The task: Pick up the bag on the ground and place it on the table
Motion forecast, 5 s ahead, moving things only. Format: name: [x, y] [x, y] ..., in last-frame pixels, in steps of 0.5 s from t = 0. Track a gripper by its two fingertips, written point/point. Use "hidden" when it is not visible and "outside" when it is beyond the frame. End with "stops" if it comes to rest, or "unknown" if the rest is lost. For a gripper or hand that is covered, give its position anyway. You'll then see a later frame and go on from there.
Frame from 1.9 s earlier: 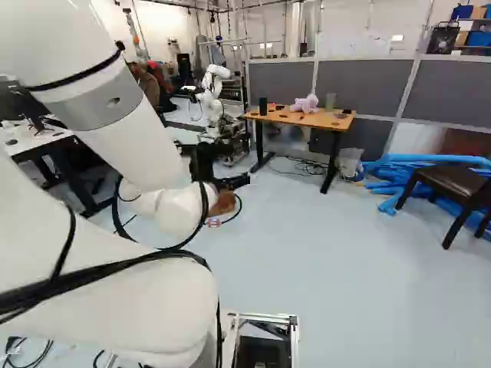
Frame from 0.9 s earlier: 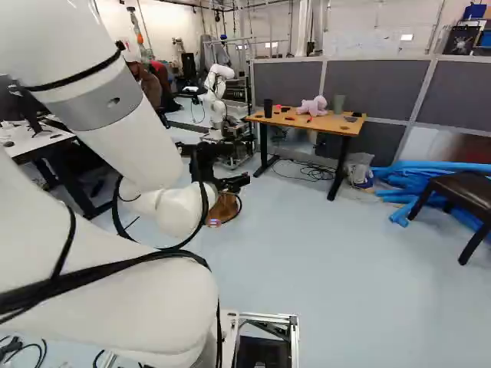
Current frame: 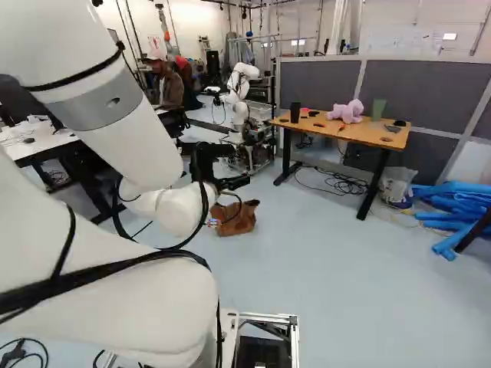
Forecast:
brown paper bag: [234, 219] [235, 228] [234, 241] [233, 254] [233, 267] stops
robot's right gripper: [208, 177]/[242, 177] [208, 177]/[242, 177] [208, 177]/[242, 177] [208, 177]/[242, 177] [208, 177]/[242, 177] [209, 173]/[242, 173] [210, 176]/[242, 176] [213, 183]/[242, 183] [215, 191]/[244, 192] [219, 198]/[246, 199] [219, 204]/[244, 206]

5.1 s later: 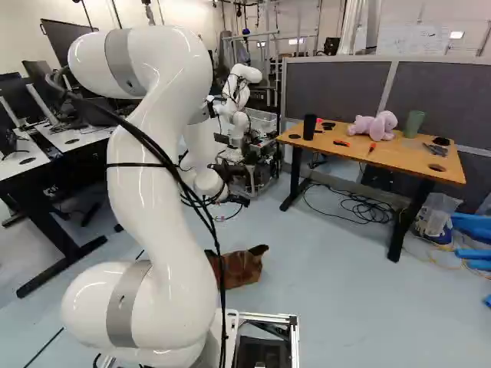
robot's right gripper: [219, 206]/[244, 208] [220, 218]/[244, 221] [220, 227]/[245, 232] [222, 232]/[246, 237] [224, 235]/[246, 242] [226, 239]/[245, 251] [227, 245]/[243, 260] [229, 249]/[239, 268] [232, 252]/[237, 273] [234, 259]/[237, 275] [236, 268]/[236, 269]

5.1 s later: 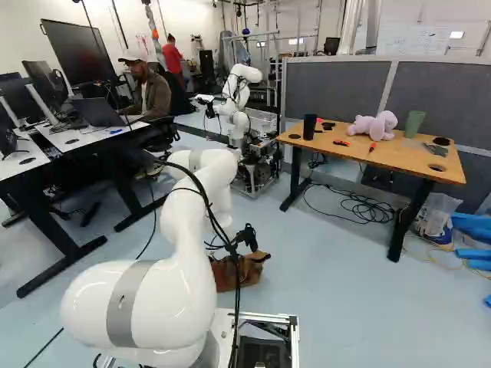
brown paper bag: [235, 272] [235, 274] [234, 271] [233, 267] [232, 264] [232, 261] [231, 257] [230, 253] [229, 248] [228, 242] [227, 236]
robot's right gripper: [236, 268]/[236, 269] [235, 265]/[235, 266] [235, 262]/[235, 262] [234, 259]/[234, 260] [232, 257]/[232, 258] [231, 253]/[231, 254] [230, 249]/[230, 249] [229, 245]/[229, 246] [228, 241]/[229, 242] [228, 236]/[228, 236] [228, 228]/[228, 229]

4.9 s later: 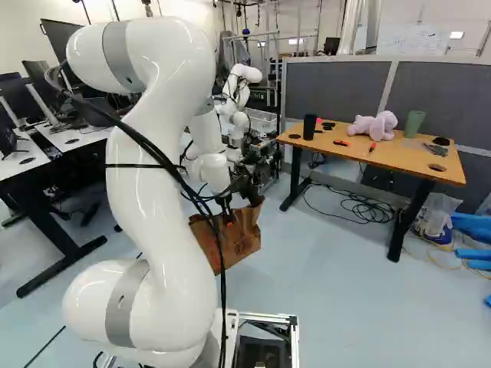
brown paper bag: [227, 237] [226, 232] [224, 223] [224, 215] [224, 206] [229, 195] [234, 186] [238, 181] [239, 179] [237, 178] [232, 169]
robot's right gripper: [228, 230]/[228, 230] [227, 222]/[227, 223] [227, 214]/[227, 215] [226, 207]/[226, 207] [226, 197]/[226, 198] [231, 187]/[231, 188] [237, 180]/[237, 181] [239, 174]/[240, 174] [240, 171]/[240, 172] [239, 169]/[240, 169] [236, 161]/[237, 161]

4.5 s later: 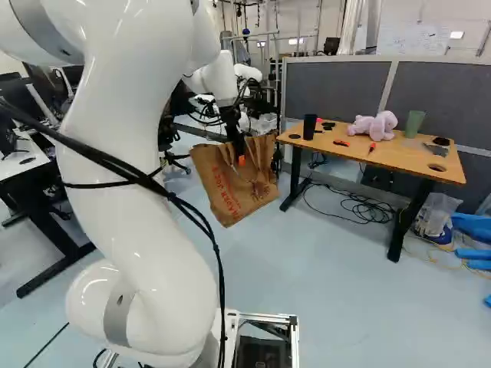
brown paper bag: [237, 178] [232, 169] [227, 160] [219, 153] [210, 146] [206, 136] stops
robot's right gripper: [239, 169]/[240, 169] [236, 161]/[237, 161] [231, 152]/[232, 153] [224, 146]/[224, 146] [216, 138]/[216, 139] [214, 128]/[215, 128] stops

